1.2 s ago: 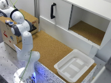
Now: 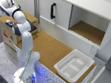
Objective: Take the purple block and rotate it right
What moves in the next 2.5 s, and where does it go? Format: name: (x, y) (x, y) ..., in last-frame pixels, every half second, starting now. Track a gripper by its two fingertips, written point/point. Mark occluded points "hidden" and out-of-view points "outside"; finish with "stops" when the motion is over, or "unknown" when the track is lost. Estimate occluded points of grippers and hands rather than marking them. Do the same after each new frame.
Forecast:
gripper: (15, 13)/(9, 15) (21, 13)/(15, 15) (26, 15)/(21, 18) (28, 19)/(24, 21) (27, 19)/(23, 21) (26, 19)/(24, 20)

